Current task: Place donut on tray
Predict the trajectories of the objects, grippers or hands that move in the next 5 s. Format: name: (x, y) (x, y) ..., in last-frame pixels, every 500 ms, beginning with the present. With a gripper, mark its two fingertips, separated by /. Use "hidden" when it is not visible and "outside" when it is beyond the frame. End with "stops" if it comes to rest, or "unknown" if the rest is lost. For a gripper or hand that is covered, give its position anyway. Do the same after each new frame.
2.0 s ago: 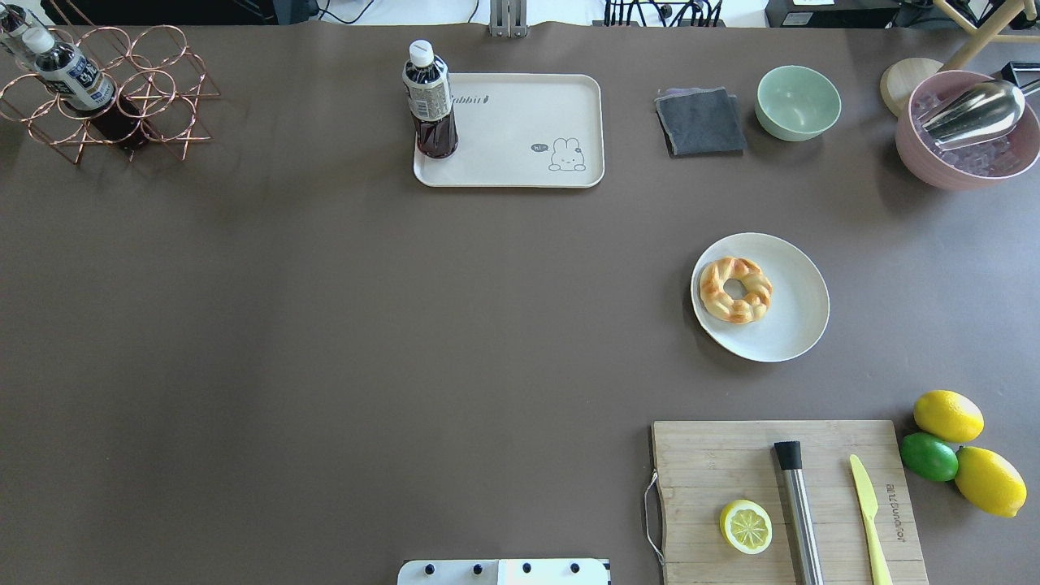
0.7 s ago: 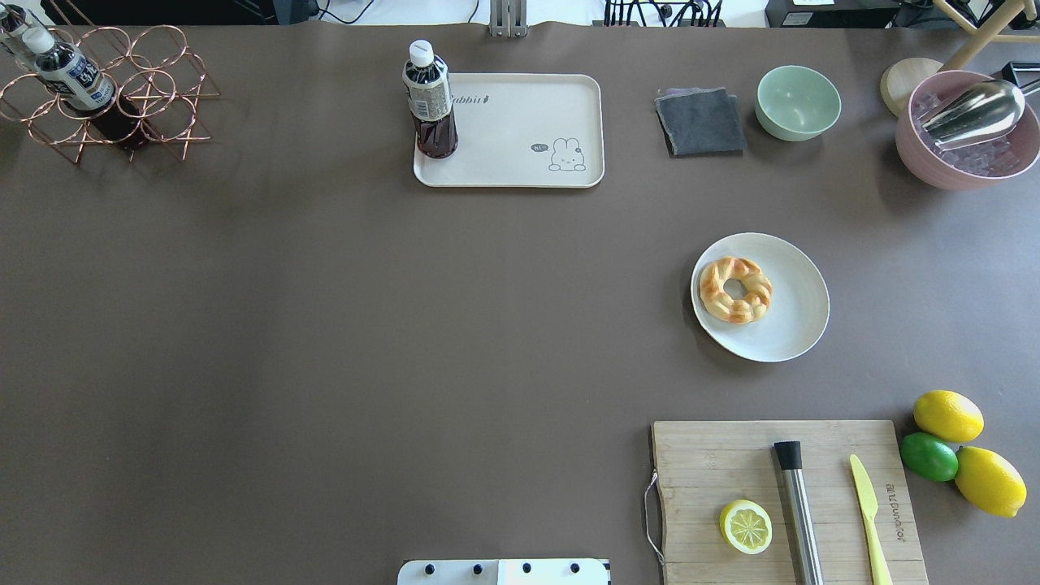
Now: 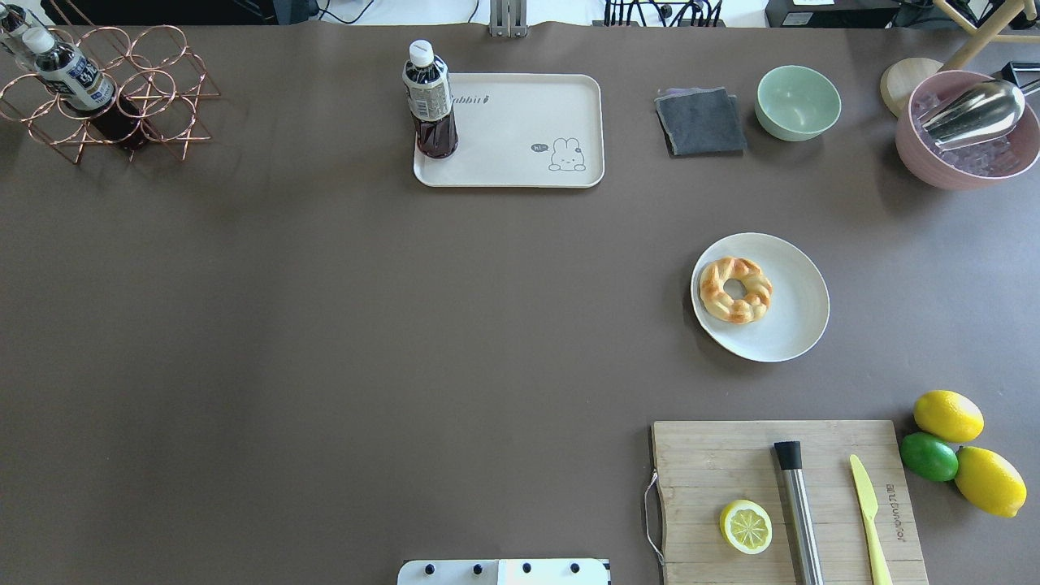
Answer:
black robot gripper: outside outside outside outside outside outside outside (917, 201)/(920, 213) (846, 250)/(849, 262) (809, 286)/(812, 297) (796, 298)/(800, 308)

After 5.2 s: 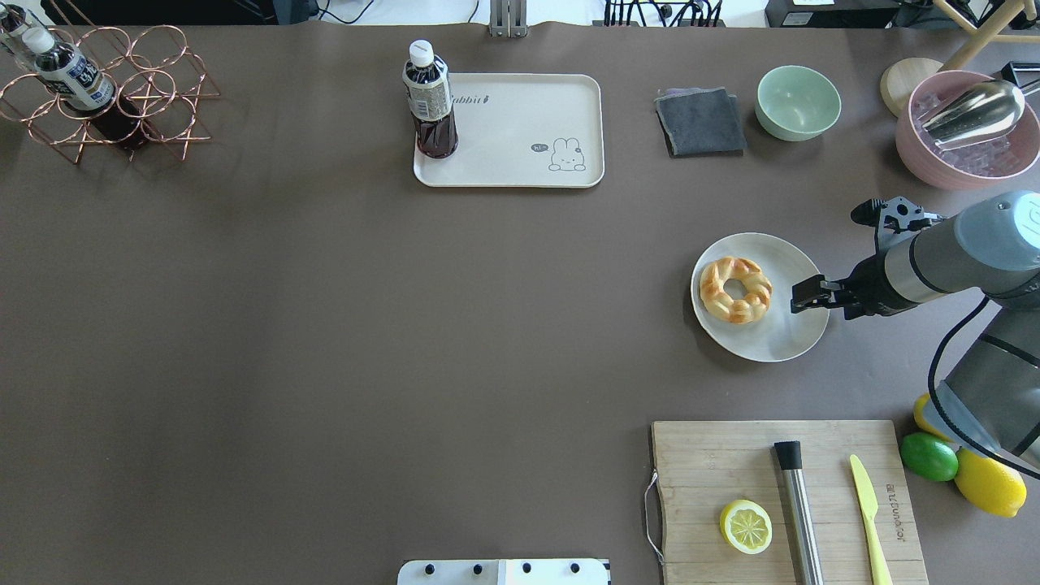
white round plate: (760, 297) (745, 296) (736, 257) (727, 216) (652, 168) (566, 123) (538, 105) (537, 113) (540, 122) stops
golden twisted donut: (736, 291) (722, 288) (713, 250) (704, 210) (635, 162) (554, 117) (528, 97) (527, 105) (528, 114) stops
black robot gripper: (791, 302)/(795, 312) (804, 302)/(805, 311) (798, 269)/(799, 277) (791, 233)/(791, 241) (708, 171)/(708, 179) (609, 110)/(610, 119) (569, 93)/(570, 101) (562, 104)/(566, 118) (562, 115)/(568, 129) (589, 115)/(594, 115) (714, 127)/(718, 128)

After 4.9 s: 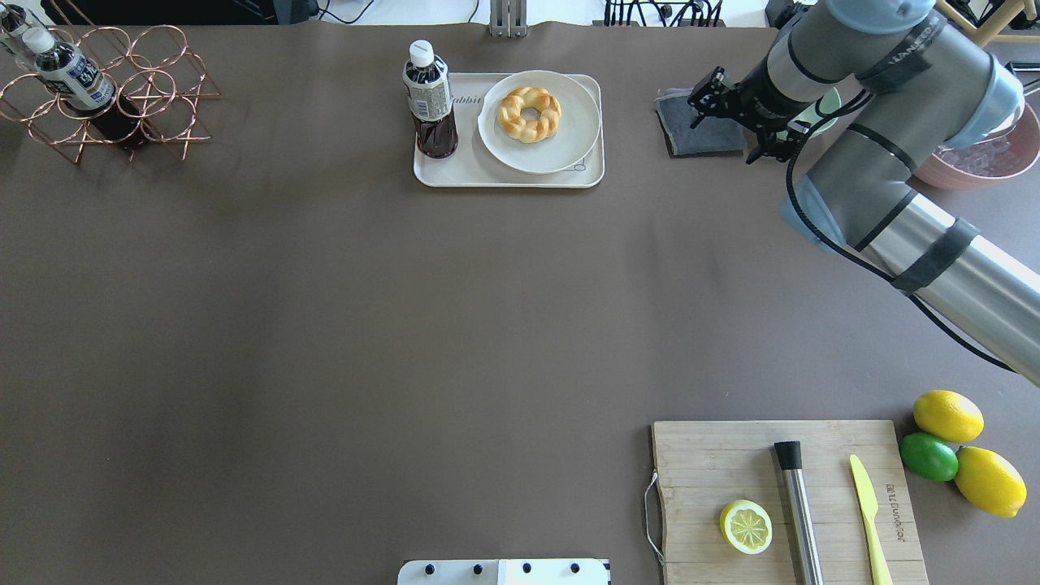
black robot gripper: (691, 125)/(695, 125) (861, 141)/(867, 143) outside outside outside outside outside outside outside outside outside

